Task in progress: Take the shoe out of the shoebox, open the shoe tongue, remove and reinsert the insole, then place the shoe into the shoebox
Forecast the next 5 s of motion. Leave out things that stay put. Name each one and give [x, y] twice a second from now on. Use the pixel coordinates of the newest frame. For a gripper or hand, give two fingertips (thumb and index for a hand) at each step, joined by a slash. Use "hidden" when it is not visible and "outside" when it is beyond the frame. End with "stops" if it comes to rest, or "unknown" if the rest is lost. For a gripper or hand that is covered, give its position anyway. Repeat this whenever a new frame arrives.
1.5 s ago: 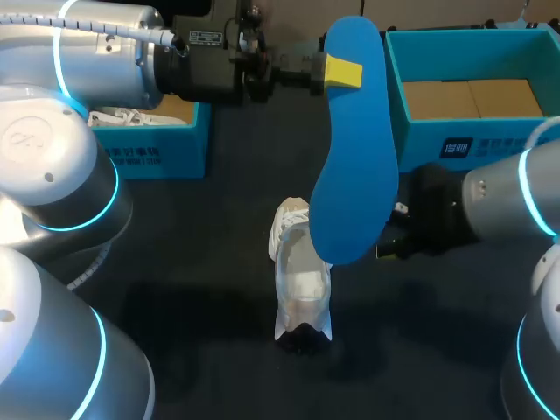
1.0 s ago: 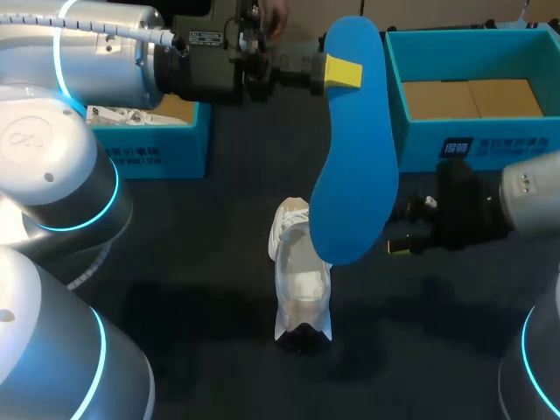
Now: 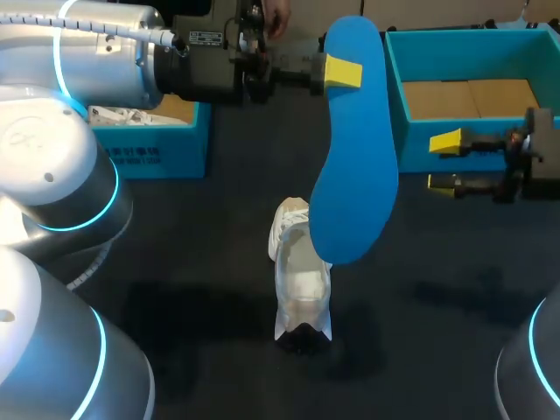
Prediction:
blue and black insole: [354, 147] [344, 140] [333, 133] [322, 126] [322, 124] [323, 121] [322, 126] [318, 129] [321, 126] [327, 122] [333, 140]
hand on the left: outside outside outside [90, 107]/[80, 123] outside outside outside outside outside [93, 79]/[84, 96] [77, 81]/[84, 107]
hand on the right: [268, 26]/[272, 39] [255, 27]/[258, 40] [242, 27]/[245, 41] [229, 28]/[231, 42] [224, 24]/[229, 37] [220, 20]/[226, 32] [212, 19]/[216, 31] stops
robot's left gripper: [360, 78]/[361, 76] [360, 78]/[361, 76] [354, 77]/[354, 77] [329, 91]/[329, 93] [325, 91]/[325, 94] [326, 95]/[325, 98] [318, 115]/[317, 119] [312, 136]/[312, 139] [315, 137]/[314, 139] [323, 151]/[323, 152] [330, 169]/[330, 170]
robot's right gripper: [429, 149]/[428, 181] [422, 130]/[421, 166] [420, 127]/[419, 163] [420, 127]/[419, 163] [420, 127]/[419, 163] [420, 127]/[419, 163] [420, 127]/[419, 163] [420, 127]/[419, 163] [420, 127]/[419, 163] [413, 124]/[413, 162] [389, 114]/[391, 153]

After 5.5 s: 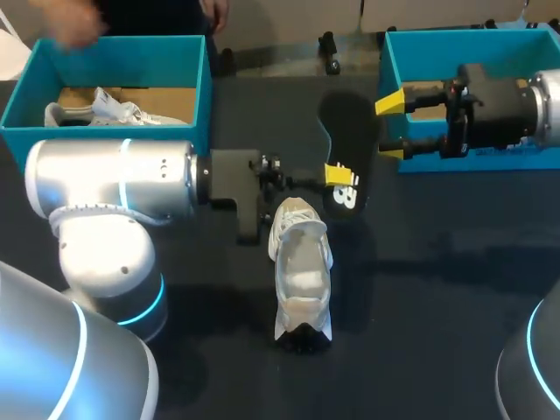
blue and black insole: [348, 150] [363, 148] [368, 142] [367, 140] [369, 147] [368, 155] [366, 162] [361, 165] [358, 167] stops
hand on the left: [101, 30]/[86, 45] [171, 8]/[165, 22] [155, 21]/[148, 36] [180, 8]/[177, 24] [131, 23]/[123, 38] [40, 35]/[26, 56] outside outside outside outside [130, 32]/[118, 42]
hand on the right: [210, 19]/[214, 34] [231, 13]/[235, 25] [260, 10]/[264, 19] [272, 9]/[275, 18] [241, 12]/[244, 21] [162, 16]/[173, 28] [178, 16]/[187, 27] [189, 16]/[198, 28] outside outside [198, 19]/[207, 24]
robot's left gripper: [351, 178]/[350, 179] [368, 178]/[367, 178] [372, 178]/[371, 179] [372, 185]/[370, 188] [353, 177]/[336, 195] [341, 155]/[311, 179] [348, 150]/[307, 171] [356, 133]/[309, 159] [373, 122]/[318, 147] [382, 121]/[323, 135] [386, 123]/[326, 130]
robot's right gripper: [376, 112]/[377, 146] [370, 121]/[371, 139] [369, 127]/[370, 136] [368, 134]/[368, 136] [369, 142]/[369, 144] [368, 150]/[368, 152] [366, 158]/[366, 159] [361, 160]/[361, 161] [358, 162]/[358, 164] stops

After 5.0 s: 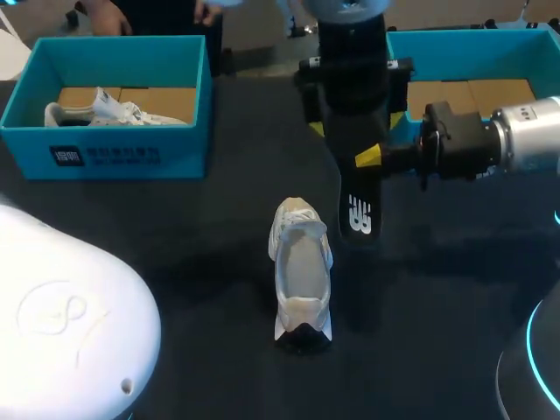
blue and black insole: [355, 165] [359, 163] [361, 166] [365, 168] [369, 169] [372, 168] [379, 164] [378, 162] [359, 166] [353, 169] [350, 171]
hand on the left: [130, 32]/[118, 42] [129, 31]/[118, 42] [131, 31]/[120, 41] outside outside outside [130, 31]/[118, 42] [131, 30]/[120, 42] [133, 30]/[123, 42] [148, 23]/[140, 36] [165, 14]/[162, 27]
hand on the right: [198, 19]/[207, 24] [228, 16]/[234, 26] [223, 18]/[229, 27] outside outside [224, 16]/[230, 27] [224, 18]/[229, 29] [224, 16]/[229, 28] [229, 13]/[234, 22] [210, 10]/[212, 20] [186, 7]/[184, 19]
robot's left gripper: [386, 123]/[326, 130] [393, 117]/[332, 125] [392, 115]/[331, 128] [371, 109]/[314, 130] [342, 111]/[295, 140] [327, 111]/[296, 142] [315, 121]/[297, 160] [311, 128]/[302, 169] [333, 134]/[329, 171] [351, 138]/[349, 157] [358, 143]/[357, 153]
robot's right gripper: [356, 164]/[356, 166] [360, 161]/[360, 163] [362, 162]/[362, 164] [367, 163]/[367, 165] [371, 165]/[371, 167] [371, 166]/[371, 168] [382, 156]/[382, 158] [379, 154]/[379, 156] [359, 158]/[359, 160] [351, 164]/[351, 166] [348, 164]/[348, 166]

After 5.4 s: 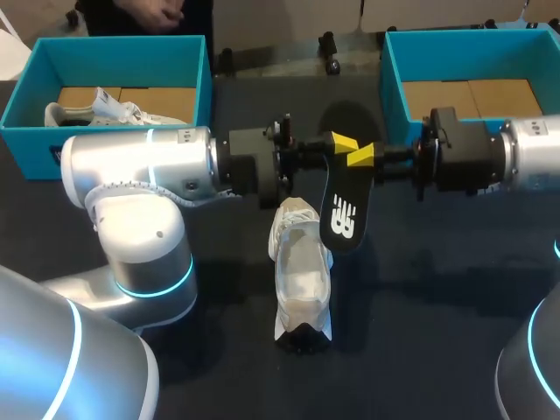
blue and black insole: [347, 172] [343, 178] [329, 197] [323, 207] [316, 217] [308, 226] [296, 232] [283, 237] [272, 246] [271, 250] [267, 259]
hand on the left: [179, 7]/[178, 21] [157, 17]/[157, 31] [150, 18]/[149, 32] stops
hand on the right: [166, 5]/[161, 18] [146, 6]/[140, 18] [136, 6]/[130, 18] stops
robot's left gripper: [357, 147]/[357, 151] [353, 152]/[353, 155] [336, 170]/[336, 174] [325, 187]/[325, 190] [322, 196]/[322, 199] [326, 205]/[325, 208] [312, 211]/[312, 215] [302, 222]/[302, 226] [294, 231]/[293, 236] [293, 232]/[293, 236] [295, 246]/[295, 251]
robot's right gripper: [348, 163]/[348, 169] [365, 158]/[371, 191] [402, 163]/[411, 196] [429, 172]/[440, 203] [431, 181]/[449, 208] [425, 188]/[447, 206] [407, 200]/[434, 196] [404, 207]/[431, 190] [393, 223]/[415, 191] [395, 227]/[415, 192] [397, 257]/[411, 215]

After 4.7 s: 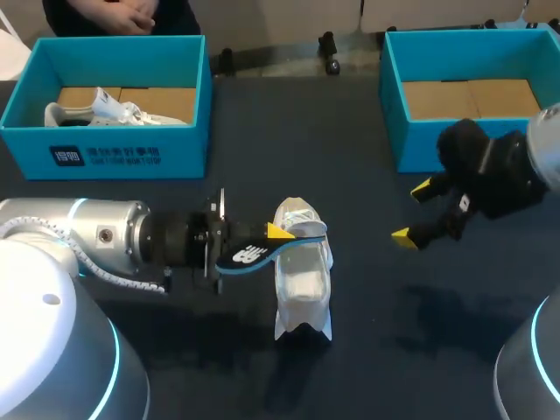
blue and black insole: [270, 252] [265, 264] [261, 275] [264, 279] [267, 282] [268, 285] [264, 288] [263, 286] [267, 285] [276, 286] [283, 287]
robot's left gripper: [294, 239]/[294, 243] [292, 251]/[292, 255] [288, 265]/[288, 269] [291, 270]/[291, 274] [292, 272]/[292, 276] [290, 275]/[290, 279] [283, 278]/[283, 282] [282, 279]/[282, 283] [287, 277]/[287, 281] [298, 280]/[298, 284] [303, 279]/[303, 282]
robot's right gripper: [399, 238]/[416, 200] [393, 272]/[404, 228] [379, 280]/[389, 236] [379, 282]/[383, 238] [375, 276]/[375, 234] [373, 273]/[371, 231] [372, 272]/[370, 231] [370, 273]/[368, 232] [371, 273]/[369, 230] [378, 276]/[376, 232] [381, 279]/[378, 234]

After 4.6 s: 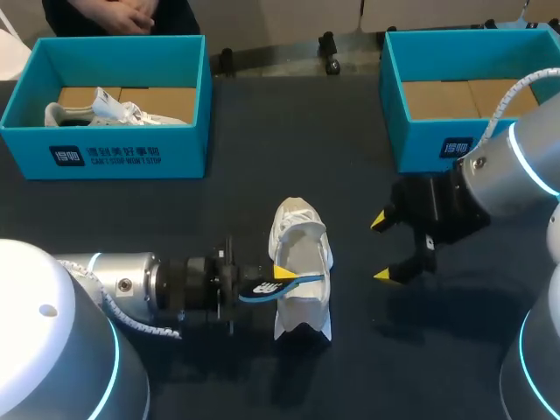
blue and black insole: [278, 287] [285, 288] [289, 288] [291, 287] [294, 285] [298, 284] [299, 283] [298, 279] [303, 273] [301, 283] [300, 272]
hand on the left: [150, 18]/[149, 32] [152, 18]/[150, 32] [152, 18]/[150, 32] [152, 18]/[150, 32] [110, 27]/[103, 39] outside outside outside [70, 37]/[63, 45] [86, 35]/[77, 45] [10, 68]/[2, 94]
hand on the right: [136, 6]/[131, 18] [138, 6]/[133, 18] [138, 6]/[133, 18] [138, 6]/[133, 18] [158, 17]/[164, 29] outside outside [182, 13]/[194, 25] [188, 31]/[202, 39] [215, 48]/[230, 56] [233, 68]/[283, 80]
robot's left gripper: [298, 280]/[299, 283] [303, 279]/[304, 283] [303, 284]/[303, 288] [304, 280]/[304, 283] [302, 278]/[302, 282] [309, 265]/[310, 286] [302, 276]/[303, 280] [301, 275]/[301, 279] [306, 273]/[306, 277] [306, 260]/[306, 288] [300, 277]/[300, 281]

